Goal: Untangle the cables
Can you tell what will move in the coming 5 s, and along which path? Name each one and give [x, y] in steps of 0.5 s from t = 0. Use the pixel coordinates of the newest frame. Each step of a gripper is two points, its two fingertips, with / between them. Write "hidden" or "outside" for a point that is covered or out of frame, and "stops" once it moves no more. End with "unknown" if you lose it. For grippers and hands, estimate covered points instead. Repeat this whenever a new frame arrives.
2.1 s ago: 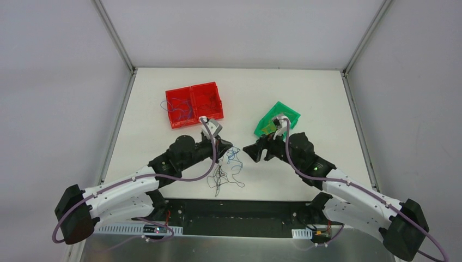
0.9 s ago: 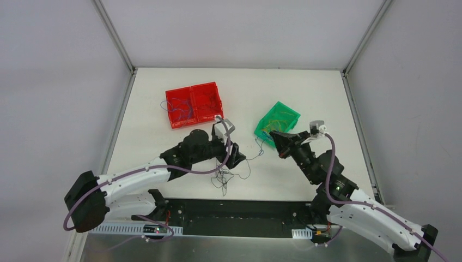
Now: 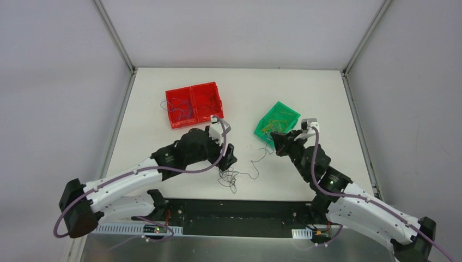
thin blue cable: [269, 145] [267, 146] [244, 150] stops
long thin black cable: [228, 178] [229, 179] [221, 177] [214, 169] [207, 161] [198, 156] [186, 158] [199, 168] [222, 181] [227, 184] [226, 185]
short thin black cable: [250, 167] [250, 167] [241, 171] [236, 167] [230, 163] [225, 161] [222, 166] [228, 175] [238, 185] stops
robot's left gripper: [224, 146]/[238, 159] [214, 158]/[227, 169] [224, 163]/[224, 163] [213, 151]/[214, 151] [207, 146]/[207, 146] [181, 140]/[181, 140] [167, 141]/[167, 141] [202, 146]/[202, 146] [224, 161]/[224, 162] stops
robot's right gripper: [273, 132]/[273, 132] [272, 134]/[272, 134] [244, 143]/[259, 138] [229, 169]/[239, 158] [227, 172]/[229, 170] [243, 150]/[243, 150] [282, 132]/[282, 132] [237, 158]/[250, 150] [224, 170]/[235, 158] [220, 175]/[229, 160] [222, 173]/[226, 166]

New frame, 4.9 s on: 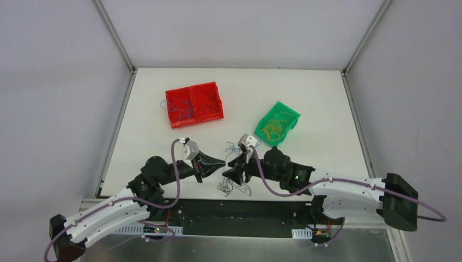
long thin black cable: [227, 185] [225, 187] [232, 181] [236, 177] [236, 175] [204, 153] [191, 139] hidden hidden hidden hidden
short thin black cable: [239, 185] [238, 186] [239, 179] [241, 174] [242, 172] [255, 163] [250, 164] [247, 168] stops
robot's left gripper: [225, 162]/[225, 162] [223, 154]/[229, 167] [222, 152]/[232, 168] [229, 157]/[236, 173] [236, 165]/[236, 165] [192, 139]/[192, 139] [183, 136]/[183, 136] [198, 103]/[198, 102] [210, 95]/[210, 95] [203, 97]/[203, 97] [202, 95]/[222, 95]
robot's right gripper: [222, 173]/[227, 165] [223, 169]/[223, 169] [232, 156]/[232, 156] [236, 154]/[236, 154] [239, 151]/[239, 151] [286, 130]/[286, 130] [266, 137]/[266, 137] [254, 143]/[254, 143] [254, 142]/[254, 142] [254, 142]/[254, 142] [248, 145]/[248, 145]

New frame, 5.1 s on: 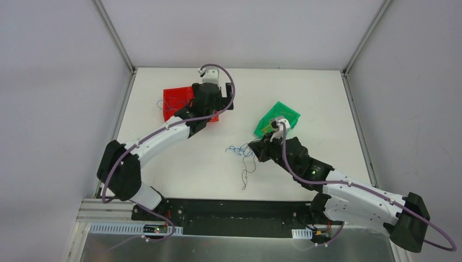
thin blue cable: [243, 150] [243, 150] [243, 150] hidden [243, 150] [243, 150] [243, 150] [244, 149] [247, 148] [251, 146] [254, 143]
short thin black cable: [248, 169] [248, 166] [248, 164] [253, 156] [255, 142] [222, 130] [197, 140] [203, 135] [199, 112] [196, 88] hidden
robot's left gripper: [209, 95]/[230, 96] [222, 134]/[239, 144] [243, 147]/[253, 160] [254, 155]/[261, 166] [249, 152]/[249, 152] [214, 132]/[215, 132] [194, 127]/[194, 127] [196, 126]/[196, 126] [197, 126]/[198, 127] [198, 107]/[199, 107] [193, 78]/[193, 78]
robot's right gripper: [249, 143]/[249, 143] [252, 140]/[252, 140] [254, 136]/[254, 136] [268, 133]/[268, 133] [274, 132]/[283, 132] [244, 145]/[260, 141] [235, 146]/[253, 141] [232, 147]/[250, 144] [240, 148]/[240, 148] [248, 142]/[248, 142] [254, 139]/[254, 139]

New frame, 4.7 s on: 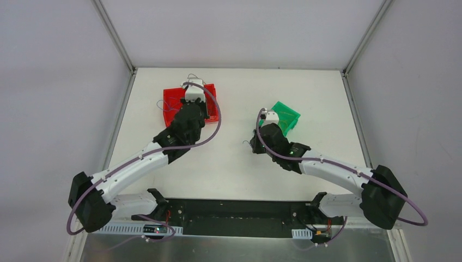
long thin black cable: [206, 104] hidden hidden hidden [206, 104] [206, 104] [206, 104] hidden hidden hidden [213, 115]
short thin black cable: [195, 80] hidden hidden [215, 87] [204, 82] hidden [200, 80] [206, 80] hidden [198, 85] [203, 82]
robot's left gripper: [200, 96]/[200, 96] [199, 83]/[200, 83] [210, 96]/[211, 96] [213, 82]/[213, 82] [198, 100]/[198, 100] [198, 102]/[198, 102] [200, 89]/[200, 89] [205, 85]/[206, 85] [210, 101]/[210, 101] [209, 110]/[210, 110] [211, 119]/[219, 118]

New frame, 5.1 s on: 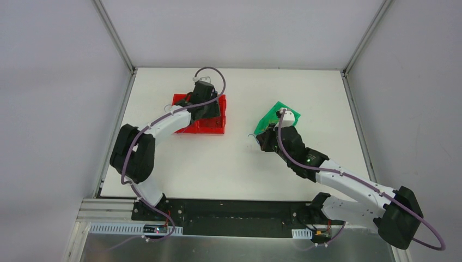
short thin black cable: [205, 81] [205, 89] hidden hidden hidden [204, 85] [209, 87] [204, 84] [202, 82] [206, 89] [211, 105]
robot's left gripper: [209, 112]/[219, 111] [203, 81]/[217, 80] [206, 95]/[214, 93] [209, 94]/[209, 94] [204, 90]/[205, 90] [205, 88]/[205, 87] [207, 95]/[208, 95] [203, 99]/[203, 99] [206, 80]/[207, 80] [215, 101]/[216, 101] [217, 115]/[217, 115]

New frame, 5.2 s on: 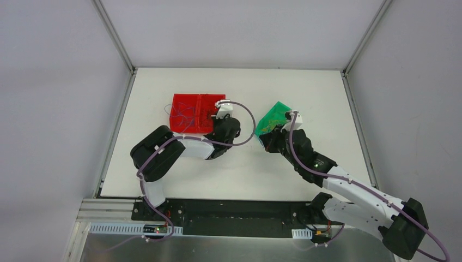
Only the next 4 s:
thin blue cable: [261, 140] [261, 140] [260, 142] [250, 143] [209, 125] [182, 116] [187, 116] stops
robot's left gripper: [219, 116]/[220, 116] [217, 120]/[217, 120] [218, 119]/[220, 119] [208, 103]/[222, 102] [176, 118]/[194, 114] [152, 124]/[169, 116] [150, 124]/[168, 116] [153, 124]/[173, 116] [161, 124]/[183, 117]
robot's right gripper: [261, 135]/[261, 135] [261, 136]/[261, 136] [260, 137]/[260, 137] [252, 142]/[252, 142] [208, 124]/[208, 124] [179, 108]/[179, 108] [181, 108]/[188, 108] [195, 109]/[211, 107] [255, 124]/[274, 123]

